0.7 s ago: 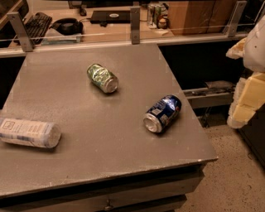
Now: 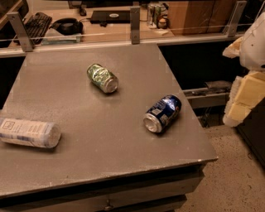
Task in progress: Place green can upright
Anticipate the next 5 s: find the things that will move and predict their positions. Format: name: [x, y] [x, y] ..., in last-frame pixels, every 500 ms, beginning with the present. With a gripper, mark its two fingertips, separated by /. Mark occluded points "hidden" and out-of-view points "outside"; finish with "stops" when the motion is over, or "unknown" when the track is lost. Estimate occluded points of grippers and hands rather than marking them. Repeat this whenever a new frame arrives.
robot gripper: [229, 123]/[224, 54] [177, 114]/[182, 56] [138, 106]/[146, 54] [120, 95]/[131, 50] [106, 87]/[122, 48] [93, 83]/[118, 49] [81, 82]/[120, 52] [78, 83]/[122, 56] [78, 84]/[120, 61] [83, 84]/[116, 65] [94, 79]/[111, 68]

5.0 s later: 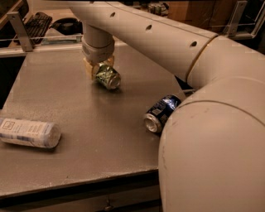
green can: [106, 75] [107, 64] [109, 53] [115, 44] [129, 44] [140, 47] [144, 54] [147, 61] [146, 65] [146, 69] [146, 73]
robot gripper: [94, 79]/[111, 68] [96, 68]/[109, 56] [98, 57]/[108, 44] [104, 48]/[111, 35] [121, 50]/[124, 35] [134, 54]/[135, 36] [140, 61]/[141, 42] [144, 66]/[146, 48] [144, 70]/[148, 52] [145, 73]/[149, 56] [146, 76]/[150, 60]

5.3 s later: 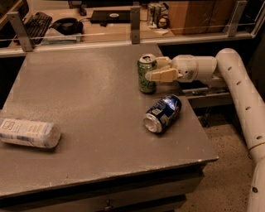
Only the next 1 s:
robot gripper: [147, 76]/[151, 62] [152, 80]/[153, 60] [168, 87]/[157, 54]

